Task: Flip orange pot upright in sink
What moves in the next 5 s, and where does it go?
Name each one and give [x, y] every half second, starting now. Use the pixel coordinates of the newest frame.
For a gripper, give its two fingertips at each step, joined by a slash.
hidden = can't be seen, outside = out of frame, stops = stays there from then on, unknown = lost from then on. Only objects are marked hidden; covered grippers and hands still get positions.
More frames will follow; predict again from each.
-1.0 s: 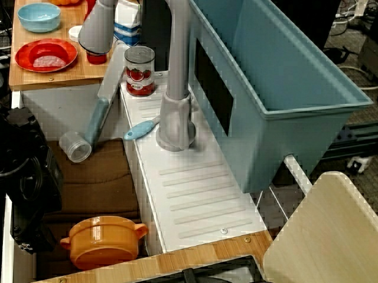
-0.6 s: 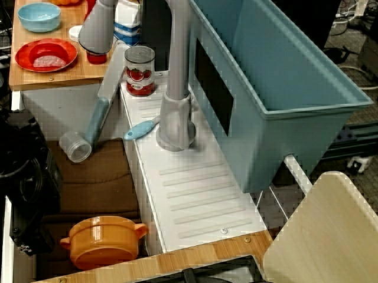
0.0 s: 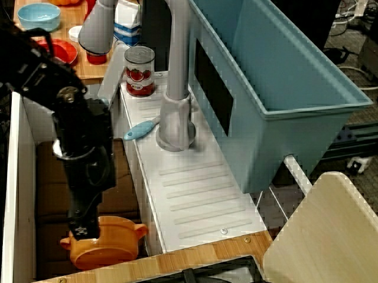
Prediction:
black robot gripper: [88, 238]/[92, 223] [69, 222]/[73, 205] [68, 222]/[71, 202] [79, 224]/[81, 204] [80, 228]/[83, 207] [80, 235]/[83, 213] [80, 236]/[82, 214] [83, 235]/[85, 214] [94, 233]/[94, 212] [103, 231]/[103, 211] [99, 245]/[99, 223]

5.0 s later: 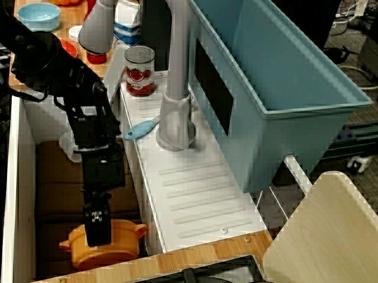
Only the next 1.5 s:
orange pot: [104, 245] [108, 254] [113, 252] [113, 252]
black robot gripper: [99, 245]/[99, 223] [91, 252]/[93, 231] [75, 257]/[78, 236] [70, 262]/[74, 241]

